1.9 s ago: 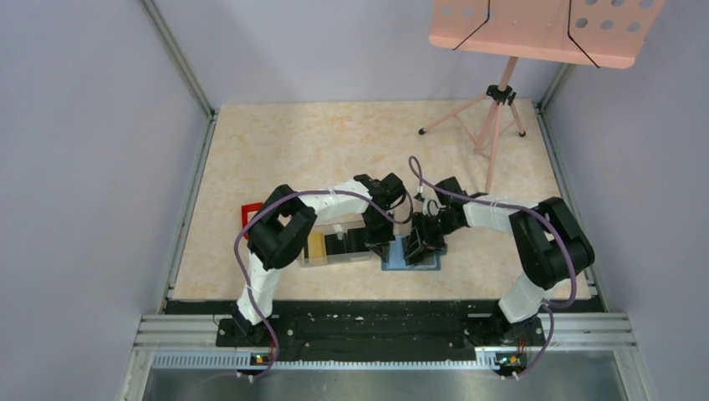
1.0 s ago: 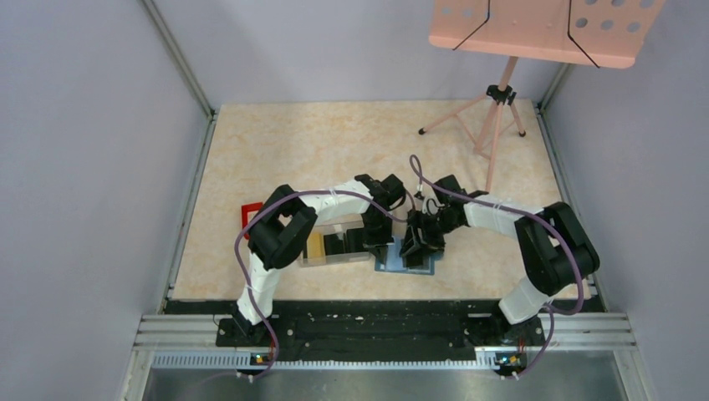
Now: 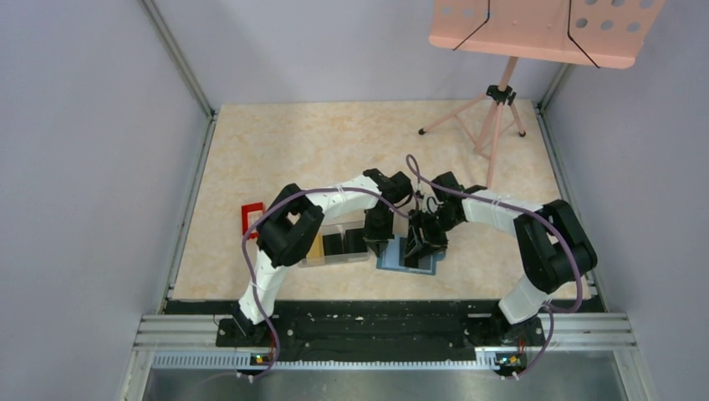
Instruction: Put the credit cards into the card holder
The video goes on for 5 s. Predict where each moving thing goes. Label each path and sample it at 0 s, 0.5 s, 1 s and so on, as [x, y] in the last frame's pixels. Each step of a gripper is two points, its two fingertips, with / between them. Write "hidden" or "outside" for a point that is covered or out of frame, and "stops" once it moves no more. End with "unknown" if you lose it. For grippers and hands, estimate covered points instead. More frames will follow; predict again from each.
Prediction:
clear plastic card tray: [333, 243] [333, 243] [332, 244] [330, 245] [334, 243] [339, 241] [346, 240] stops
gold card with black stripe: [314, 245] [314, 245] [312, 245] [311, 246] [314, 246] [320, 245] [326, 244] [331, 243] stops
robot's left gripper: [378, 255]/[378, 255] [378, 256]/[378, 256] [374, 237]/[383, 237] [327, 236]/[336, 232] [287, 251]/[298, 249] [302, 260]/[302, 260] [318, 258]/[324, 256] [314, 256]/[321, 254] stops
robot's right gripper: [405, 255]/[418, 257] [402, 253]/[407, 254] [394, 232]/[403, 233] [358, 228]/[367, 227] [342, 242]/[351, 241] [341, 242]/[350, 241] [343, 246]/[350, 245] [339, 248]/[346, 247] stops

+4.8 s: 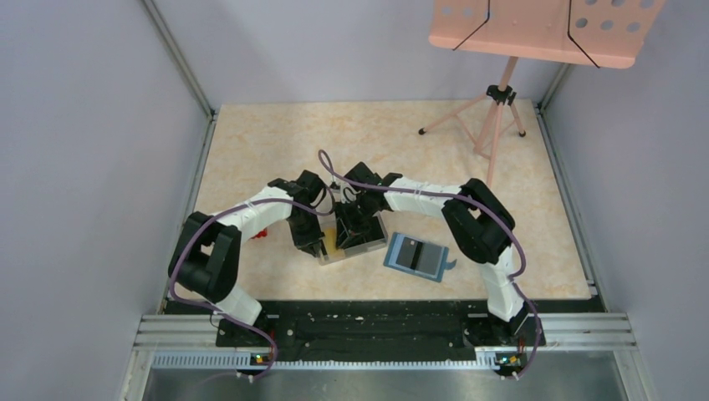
robot's left gripper: [317, 254]/[317, 254] [317, 255]/[317, 255] [317, 255]/[318, 255] [317, 255]/[318, 255] [317, 255]/[317, 255] [317, 255]/[318, 255] [317, 255]/[318, 255] [319, 242]/[323, 240] [328, 237]/[328, 237] [329, 243]/[329, 243] [321, 245]/[329, 244]
robot's right gripper: [337, 248]/[340, 247] [333, 250]/[339, 249] [339, 248]/[339, 248] [343, 246]/[343, 246] [342, 240]/[343, 240] [335, 239]/[335, 239] [331, 243]/[335, 243] [346, 230]/[355, 229] [348, 235]/[358, 234] [344, 241]/[350, 240] [344, 241]/[346, 241]

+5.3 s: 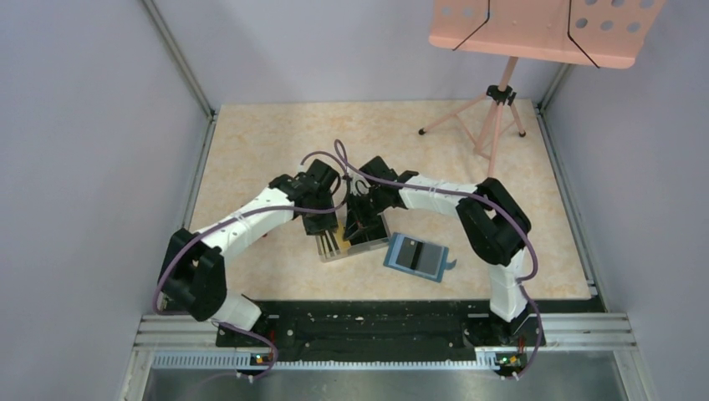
gold card with black stripe: [341, 234] [342, 228] [348, 220] [355, 215] [359, 212] [363, 208] [368, 204] stops
robot's left gripper: [323, 233]/[333, 230] [323, 236]/[335, 231] [335, 228]/[345, 221] [349, 217]/[349, 217] [350, 220]/[353, 217] [358, 210]/[358, 210] [363, 203]/[363, 203] stops
robot's right gripper: [344, 239]/[345, 239] [346, 235]/[346, 235] [352, 223]/[353, 223] [356, 221]/[361, 224] [357, 216]/[357, 216] [362, 208]/[363, 209] [375, 199]/[378, 203] [378, 206]/[379, 208] stops

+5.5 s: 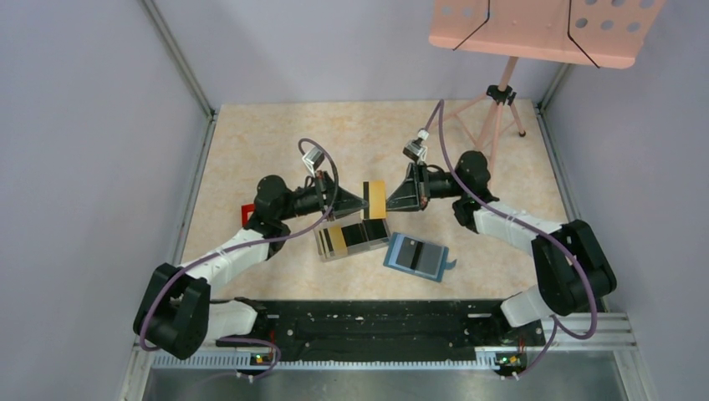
gold card with black stripe: [374, 199] [370, 209] [364, 218] [334, 211] [329, 212] [329, 215] [335, 219] [359, 227] [401, 233] [416, 250] [417, 254]
gold card with black stripe: hidden hidden [381, 205] [359, 219] [351, 228] [342, 238] stops
robot's left gripper: [369, 203]/[369, 203] [367, 211]/[367, 211] [359, 223]/[359, 223] [331, 214]/[331, 214] [326, 215]/[326, 215] [327, 218]/[327, 218] [331, 218]/[331, 218] [345, 220]/[345, 220] [401, 227]/[401, 227] [413, 251]/[413, 251] [413, 255]/[413, 255]
robot's right gripper: [380, 206]/[380, 207] [382, 208]/[382, 208] [389, 206]/[390, 206] [367, 221]/[367, 221] [358, 230]/[359, 230] [348, 241]/[349, 241] [349, 239]/[358, 239] [369, 205]/[383, 204] [430, 238]/[442, 243] [435, 253]/[446, 259] [439, 260]/[450, 266]

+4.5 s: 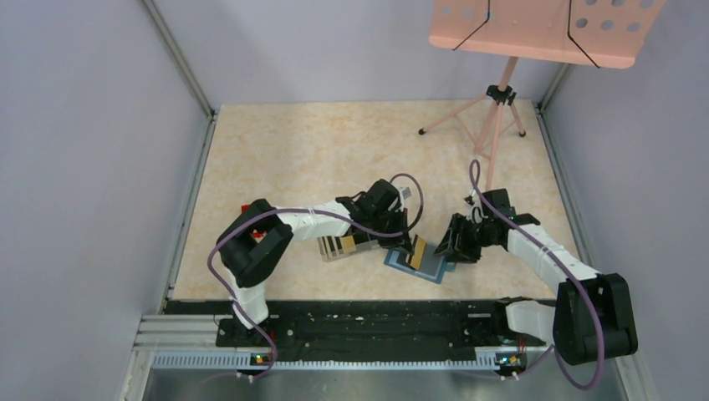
robot's left gripper: [413, 251]/[413, 251] [413, 255]/[413, 255] [418, 256]/[418, 256] [413, 258]/[419, 258] [412, 258]/[425, 260] [407, 257]/[425, 262] [406, 258]/[421, 263] [415, 263]/[431, 269] [401, 247]/[418, 249] [420, 251]/[433, 252] [395, 242]/[408, 242]

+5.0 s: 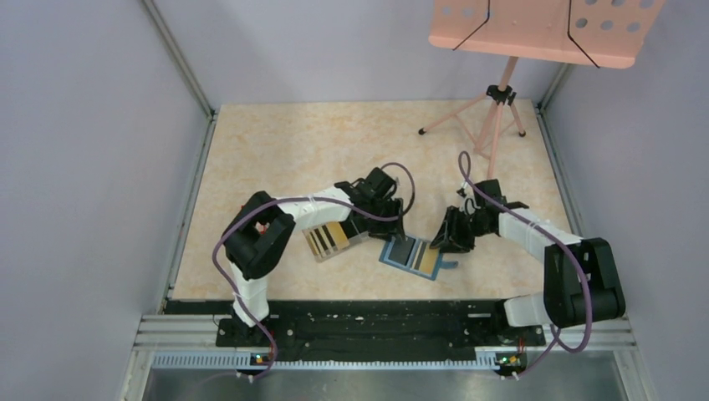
black credit card: [401, 250] [401, 250] [406, 252] [413, 254] [420, 252] [428, 258] stops
robot's left gripper: [391, 239]/[404, 239] [381, 235]/[393, 234] [394, 243]/[408, 243] [404, 248]/[414, 248] [417, 247]/[427, 246] [428, 252]/[440, 252] [385, 233]/[394, 230] [324, 217]/[326, 216] [309, 240]/[309, 240] stops
robot's right gripper: [431, 247]/[439, 251] [424, 249]/[429, 251] [425, 258]/[427, 258] [423, 259]/[424, 259] [424, 259]/[425, 259] [445, 230]/[447, 231] [408, 222]/[413, 223] [348, 211]/[359, 212] [329, 228]/[340, 228] [327, 228]/[337, 228] [326, 235]/[335, 233]

